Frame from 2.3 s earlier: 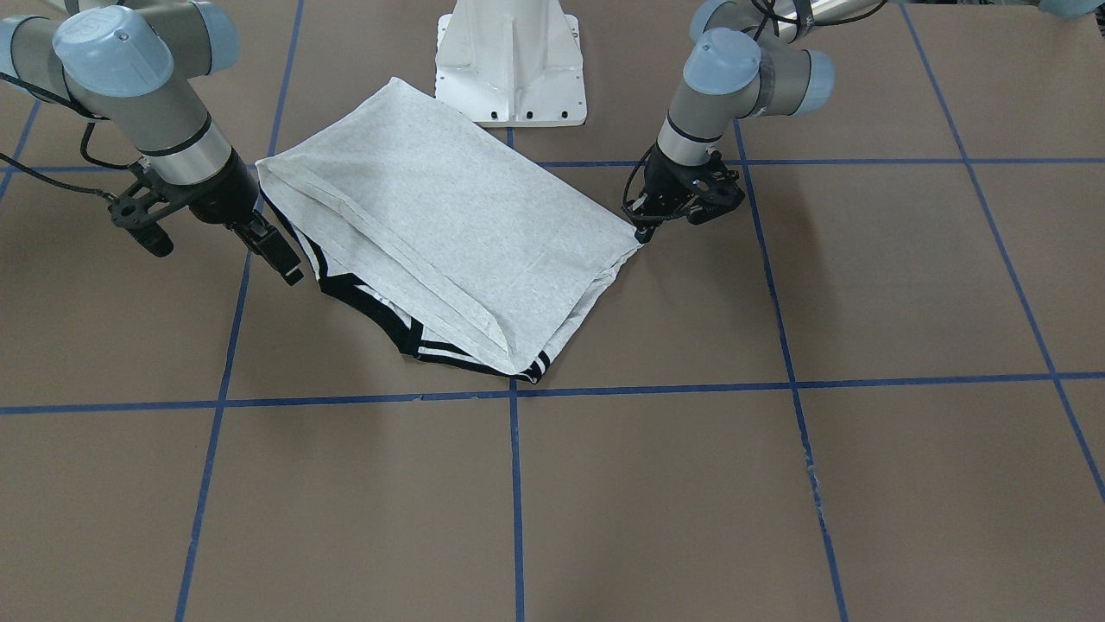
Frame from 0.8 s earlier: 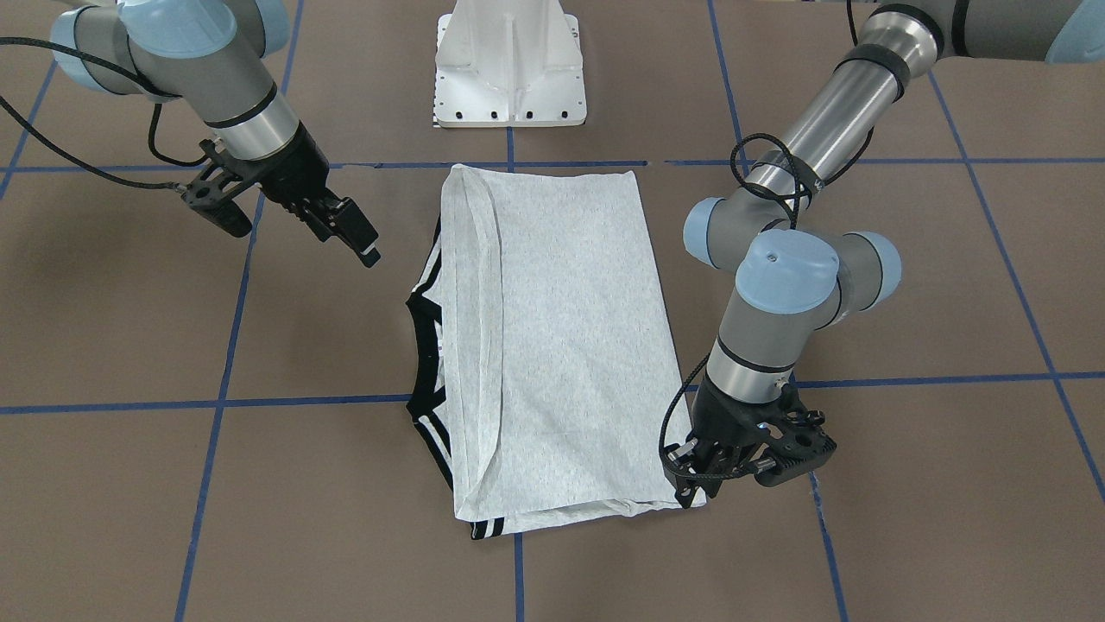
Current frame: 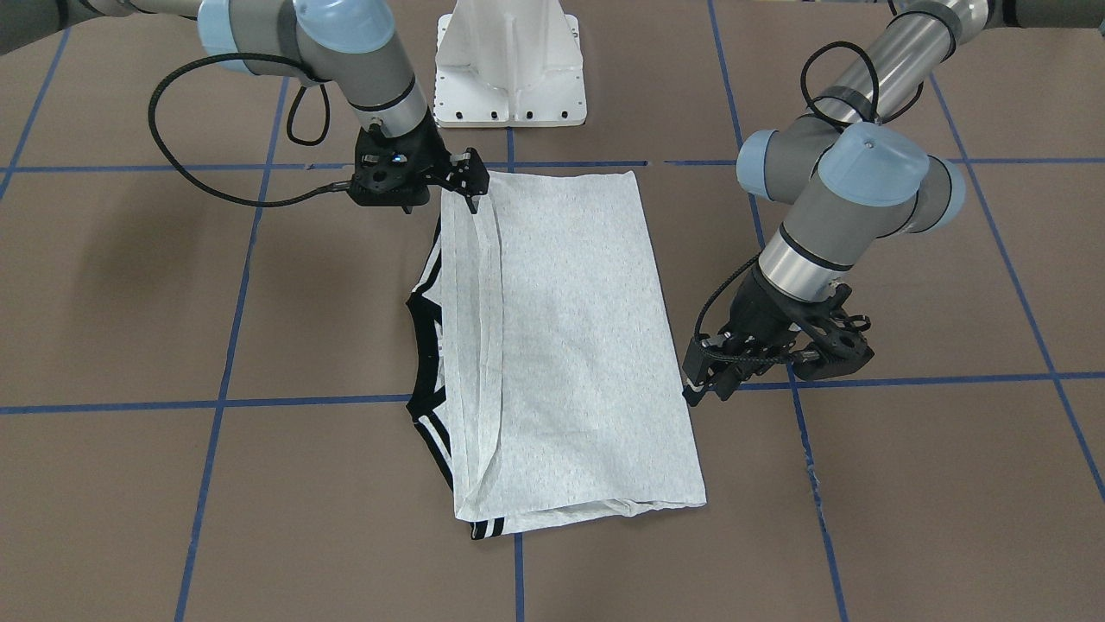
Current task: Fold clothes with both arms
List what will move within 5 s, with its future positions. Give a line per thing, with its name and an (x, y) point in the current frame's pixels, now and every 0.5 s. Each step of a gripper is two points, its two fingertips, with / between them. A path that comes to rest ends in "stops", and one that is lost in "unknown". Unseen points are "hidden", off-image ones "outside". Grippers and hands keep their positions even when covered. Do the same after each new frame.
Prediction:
robot's left gripper: (717, 398)/(688, 403) (729, 389)/(701, 394) (741, 384)/(713, 389) (743, 382)/(715, 387) (741, 375)/(713, 380) (743, 364)/(713, 369) (743, 363)/(714, 367) (751, 353)/(722, 356) stops
robot's right gripper: (472, 210)/(412, 210) (504, 222)/(445, 230) (504, 225)/(451, 234) (494, 216)/(444, 225) (452, 218)/(401, 227) (396, 210)/(342, 218) (410, 205)/(355, 216) (469, 239)/(414, 253) (475, 285)/(419, 298) (422, 324)/(362, 339) (422, 320)/(357, 329)

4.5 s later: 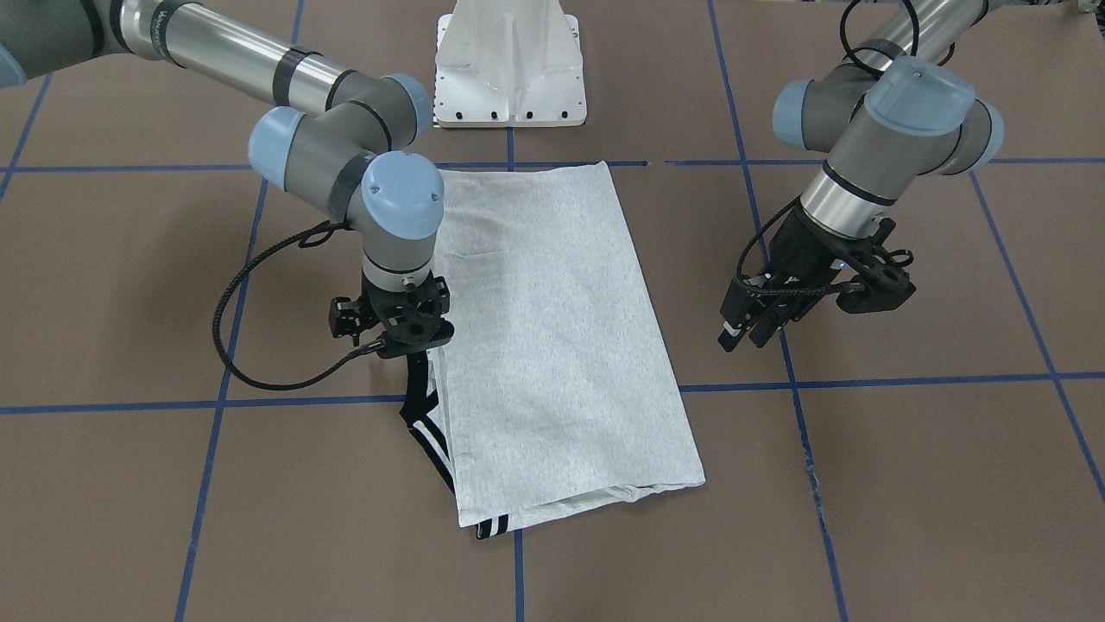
grey T-shirt with black trim: (542, 347) (542, 347) (542, 347) (542, 347) (542, 347) (542, 347) (542, 347) (542, 347) (542, 347) (539, 335) (536, 325)
robot's left gripper: (753, 345)/(724, 348) (753, 345)/(724, 348) (754, 345)/(726, 348) (755, 344)/(726, 348) (754, 344)/(724, 347) (752, 344)/(723, 347) (751, 343)/(722, 345) (753, 341)/(724, 344) (753, 334)/(724, 337) (750, 310)/(722, 312) (700, 212)/(676, 212)
robot's right gripper: (419, 326)/(358, 340) (425, 318)/(360, 325) (460, 271)/(399, 260) (480, 235)/(432, 215) (473, 219)/(429, 197) (464, 201)/(421, 180) (461, 199)/(419, 179) (459, 200)/(421, 182) (445, 194)/(440, 192) (450, 177)/(447, 175) (457, 156)/(454, 154)

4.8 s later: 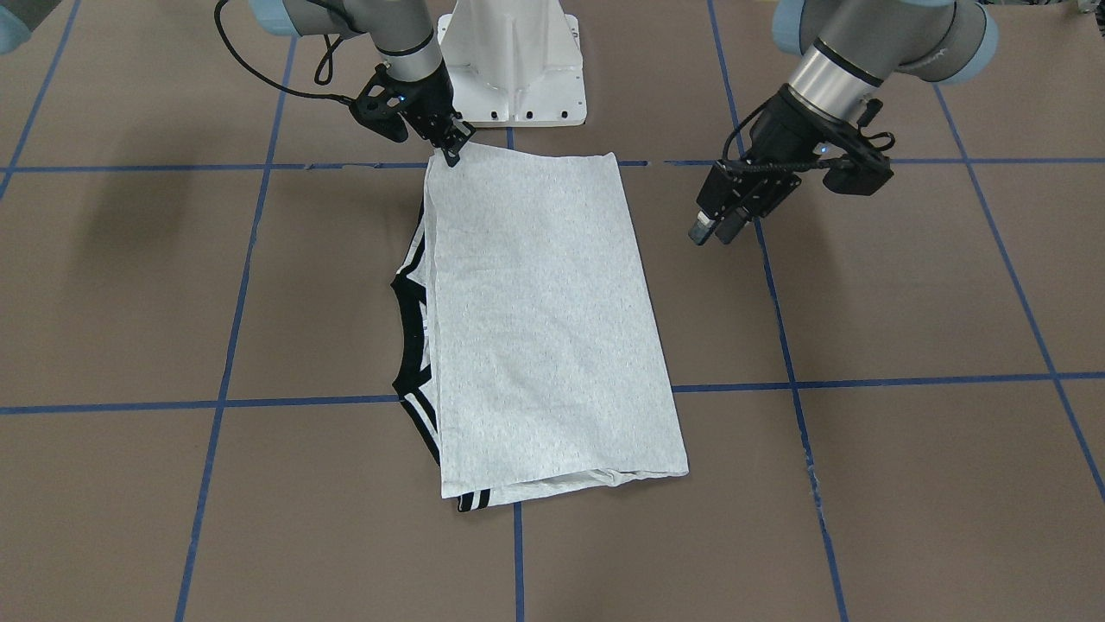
grey T-shirt with black trim: (537, 328) (534, 319) (532, 309) (530, 302) (530, 302) (530, 302) (530, 301) (529, 296) (526, 285) (523, 274) (527, 296)
robot's left gripper: (720, 242)/(695, 243) (663, 170)/(641, 175) (634, 140)/(615, 152) (628, 144)/(609, 158) (627, 146)/(609, 159) (624, 142)/(606, 155) (619, 139)/(604, 149) (610, 140)/(610, 141) (598, 102)/(597, 102) (595, 86)/(595, 86) (609, 145)/(609, 145)
robot's right gripper: (454, 163)/(451, 162) (461, 144)/(458, 143) (461, 138)/(458, 137) (461, 138)/(458, 137) (461, 138)/(459, 137) (462, 138)/(459, 137) (461, 138)/(458, 137) (460, 139)/(458, 138) (433, 128)/(430, 127) (436, 124)/(433, 123) (446, 207)/(444, 205)

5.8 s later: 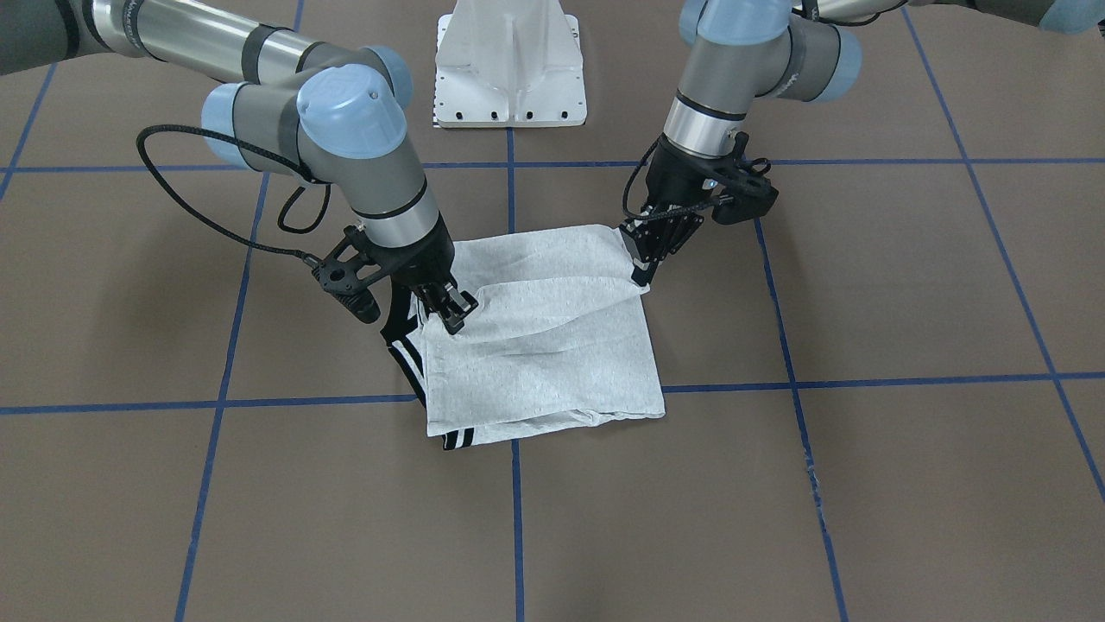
robot's left gripper: (640, 287)/(639, 287) (656, 359)/(656, 359) (743, 428)/(715, 435) (851, 417)/(787, 415) (1056, 393)/(976, 371) outside outside outside outside outside outside
robot's right gripper: (456, 330)/(453, 327) (469, 382)/(454, 371) (376, 485)/(320, 455) (217, 512)/(146, 497) outside outside outside outside outside outside outside

